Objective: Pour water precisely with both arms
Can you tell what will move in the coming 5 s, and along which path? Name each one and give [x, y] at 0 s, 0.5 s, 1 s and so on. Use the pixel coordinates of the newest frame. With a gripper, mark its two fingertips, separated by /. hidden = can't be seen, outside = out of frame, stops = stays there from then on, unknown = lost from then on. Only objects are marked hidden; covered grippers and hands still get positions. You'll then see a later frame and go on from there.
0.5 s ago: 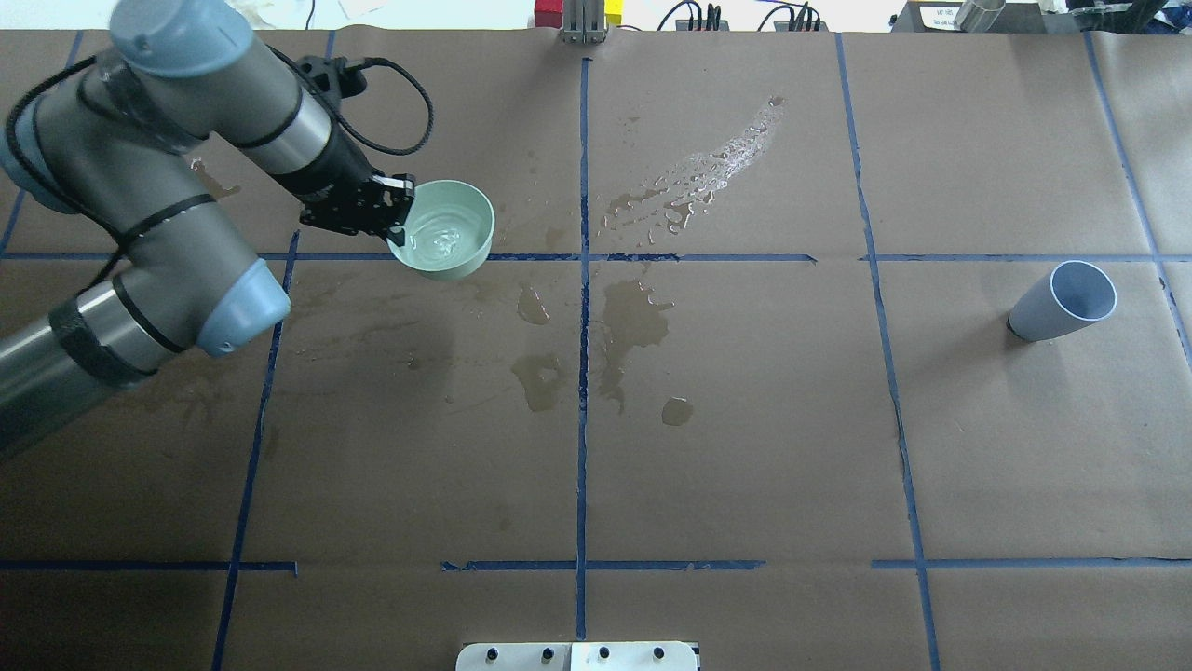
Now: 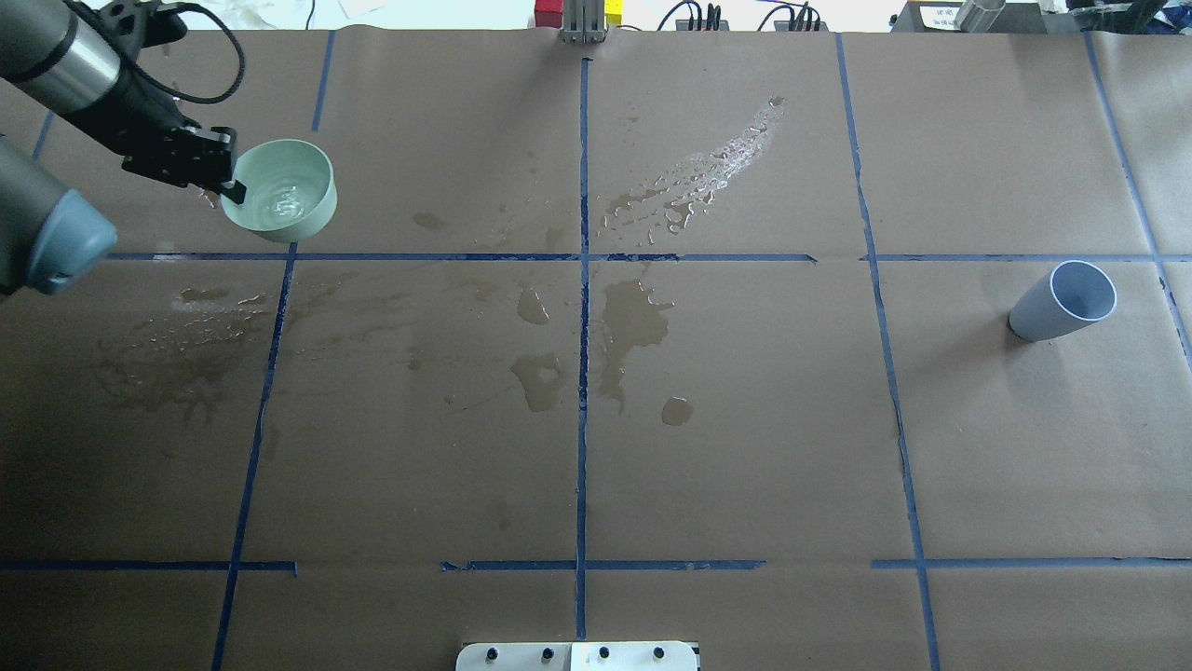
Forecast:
pale green bowl: [279, 190] [200, 234] [121, 277] [103, 299] [102, 304] [113, 317] [119, 324] stops
robot's left gripper: [244, 200]/[246, 200] [132, 232]/[134, 232] [87, 277]/[88, 277] [71, 297]/[72, 298] [71, 305]/[72, 305] [84, 320]/[85, 320] [84, 323]/[92, 324] [64, 304]/[110, 309] [18, 270]/[73, 282] outside outside

